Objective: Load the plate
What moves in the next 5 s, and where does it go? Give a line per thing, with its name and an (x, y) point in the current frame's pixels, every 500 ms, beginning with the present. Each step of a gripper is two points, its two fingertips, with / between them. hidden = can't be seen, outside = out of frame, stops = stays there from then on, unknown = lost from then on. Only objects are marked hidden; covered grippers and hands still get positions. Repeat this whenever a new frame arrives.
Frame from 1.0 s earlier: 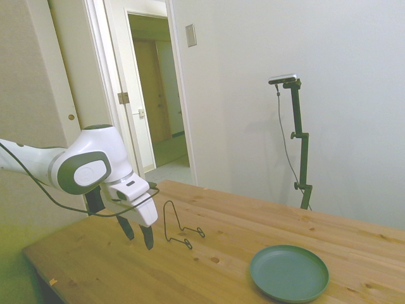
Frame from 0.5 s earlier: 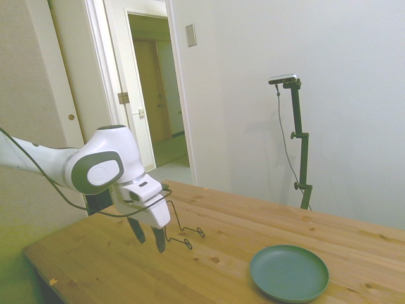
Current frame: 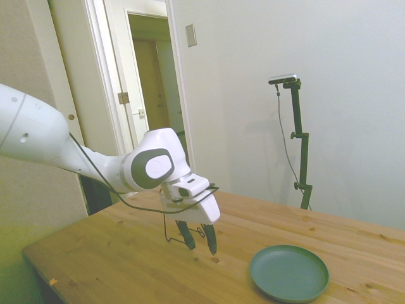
green plate: (289, 274) (289, 274) (289, 274) (289, 274) (289, 274) (289, 274) (296, 277) (299, 282) (251, 246) (203, 211) (183, 200)
gripper: (214, 250)/(195, 245) (241, 253)/(223, 251) (254, 251)/(235, 251) (261, 254)/(242, 255) (265, 256)/(246, 257) (267, 261)/(251, 262) (267, 264)/(259, 264) (264, 265)/(264, 265) (221, 228)/(221, 228) (179, 193)/(179, 193) (159, 179)/(159, 179)

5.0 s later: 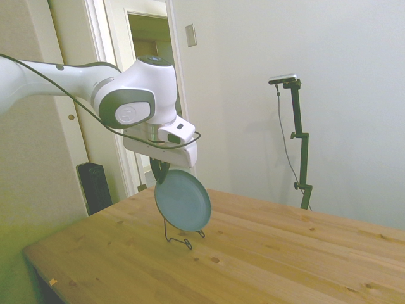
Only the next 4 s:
green plate: (183, 200) (180, 198) (179, 199) (178, 201) (176, 208) (175, 211) stops
gripper: (159, 179)/(159, 179) (160, 178)/(160, 178) (158, 183)/(158, 183) (161, 182)/(161, 182) (158, 191)/(158, 191) (157, 192)/(157, 192) stops

